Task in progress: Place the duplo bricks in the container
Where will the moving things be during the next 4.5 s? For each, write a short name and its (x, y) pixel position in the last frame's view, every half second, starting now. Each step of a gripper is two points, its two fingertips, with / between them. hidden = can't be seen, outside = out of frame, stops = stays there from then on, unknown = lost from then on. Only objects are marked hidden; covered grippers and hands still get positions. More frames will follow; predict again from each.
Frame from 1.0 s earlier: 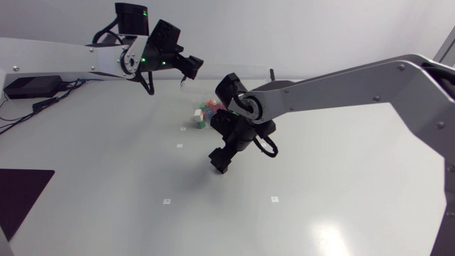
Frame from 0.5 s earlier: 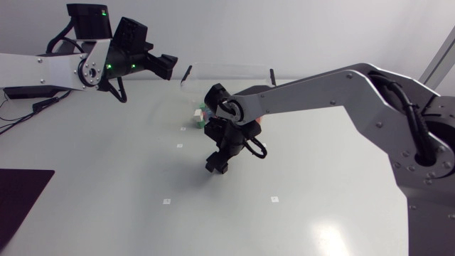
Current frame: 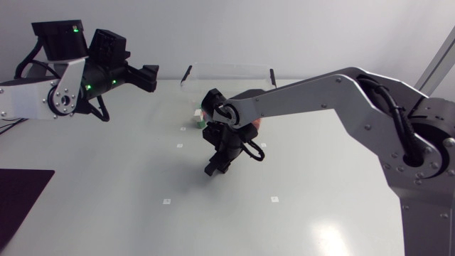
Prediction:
robot's left gripper: (132, 57)/(162, 71) (115, 76)/(146, 90) (93, 83)/(128, 97) (72, 97)/(113, 111) (53, 110)/(100, 122) (27, 116)/(81, 127) (4, 131)/(61, 136) (2, 133)/(58, 135) (16, 139)/(67, 140) (46, 152)/(89, 154)
robot's right gripper: (221, 172)/(226, 166) (231, 121)/(237, 117) (236, 71)/(243, 68) (233, 71)/(239, 68) (226, 76)/(245, 69) (267, 54)/(297, 44) (320, 66)/(360, 55) (353, 98)/(399, 89) (367, 121)/(416, 114) (359, 150)/(402, 148)

